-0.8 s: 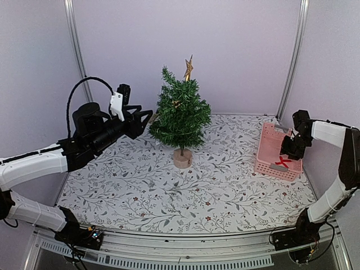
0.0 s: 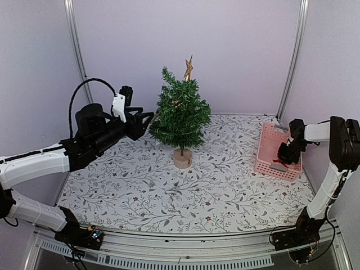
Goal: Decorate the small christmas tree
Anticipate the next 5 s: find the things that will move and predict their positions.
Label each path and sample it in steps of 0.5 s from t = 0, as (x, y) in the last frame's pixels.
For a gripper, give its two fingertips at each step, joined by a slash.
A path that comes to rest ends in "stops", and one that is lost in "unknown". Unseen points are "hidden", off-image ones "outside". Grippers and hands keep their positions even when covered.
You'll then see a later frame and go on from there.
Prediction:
red ribbon bow: (281, 161) (280, 160) (280, 159) (280, 159) (280, 152) (262, 113) (231, 95) (210, 99) (207, 106) (206, 114) (204, 114)
robot's right gripper: (281, 161)/(283, 162) (283, 158)/(283, 158) (281, 152)/(284, 154) (279, 157)/(281, 158) (281, 149)/(281, 149) (272, 104)/(272, 104) (227, 91)/(227, 91) (209, 98)/(209, 98) (207, 105)/(207, 105) (206, 112)/(206, 112) (201, 107)/(201, 108)

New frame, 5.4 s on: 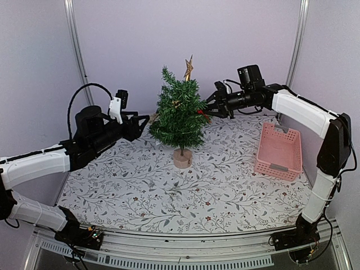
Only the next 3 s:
robot's left gripper: (137, 114)/(148, 117) (137, 115)/(148, 119) (136, 116)/(147, 120) (135, 120)/(146, 122) (127, 135)/(137, 133) (124, 151)/(137, 145) (123, 153)/(138, 145)
robot's right gripper: (200, 107)/(203, 113) (201, 106)/(206, 114) (207, 93)/(210, 101) (228, 93)/(230, 102) (235, 115)/(239, 123) (232, 131)/(239, 138) (239, 139)/(249, 148)

